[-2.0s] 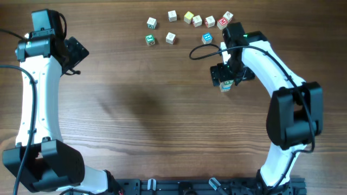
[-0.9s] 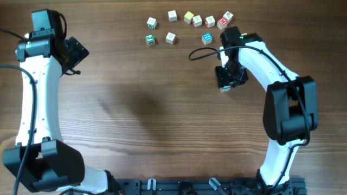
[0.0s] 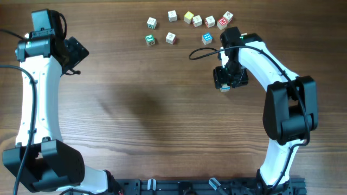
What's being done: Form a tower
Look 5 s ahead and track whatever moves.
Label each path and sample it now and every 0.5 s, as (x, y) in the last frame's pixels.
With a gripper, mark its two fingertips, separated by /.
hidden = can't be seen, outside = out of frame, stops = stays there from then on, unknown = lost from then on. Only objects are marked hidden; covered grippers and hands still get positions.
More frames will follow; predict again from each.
right gripper: (217, 88)/(234, 87) (219, 88)/(231, 87) (218, 87)/(234, 87) (215, 83)/(242, 88) (218, 65)/(235, 90) (219, 68)/(230, 92) (220, 71)/(228, 93) stops

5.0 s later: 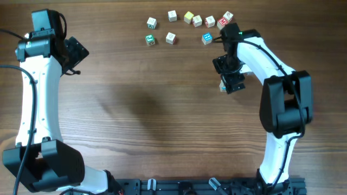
right gripper: (219, 72)/(228, 93) (218, 74)/(227, 92) (216, 72)/(233, 93) (219, 68)/(249, 87) (216, 77)/(244, 81) (214, 85)/(237, 88) (216, 85)/(234, 87) (219, 85)/(231, 87) (214, 87)/(236, 89) (213, 82)/(237, 87) (218, 69)/(229, 76)

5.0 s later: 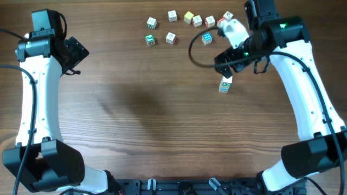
right gripper: (218, 69)/(229, 76) (216, 66)/(228, 74) (213, 53)/(223, 61) (219, 62)/(224, 77) (225, 71)/(224, 93) (224, 75)/(221, 97) (223, 76)/(221, 97) (223, 79)/(222, 95) (223, 82)/(222, 93) stops

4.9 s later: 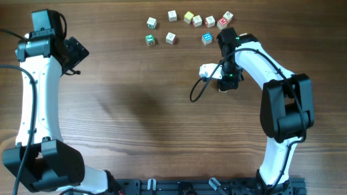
right gripper: (224, 81)/(222, 91) (224, 80)/(222, 93) (224, 79)/(223, 94) (224, 78)/(223, 95) (223, 78)/(221, 99) (222, 73)/(225, 92) (222, 67)/(229, 84) (221, 61)/(233, 76) (198, 49)/(209, 60) (213, 66)/(246, 79) (213, 73)/(240, 79)

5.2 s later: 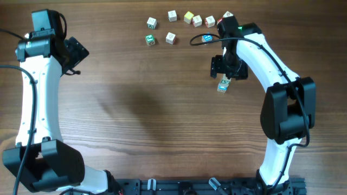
right gripper: (213, 76)/(238, 79) (214, 79)/(235, 82) (216, 82)/(232, 84) (218, 82)/(231, 84) (218, 82)/(231, 84) (218, 81)/(230, 83) (217, 83)/(230, 86) (220, 84)/(232, 87) (219, 84)/(231, 86) (219, 80)/(232, 82) (219, 78)/(231, 80)

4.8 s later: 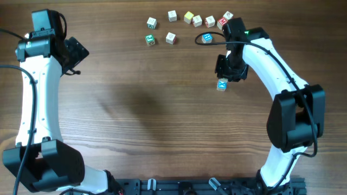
right gripper: (220, 77)/(232, 80) (217, 80)/(230, 82) (217, 83)/(229, 86) stops

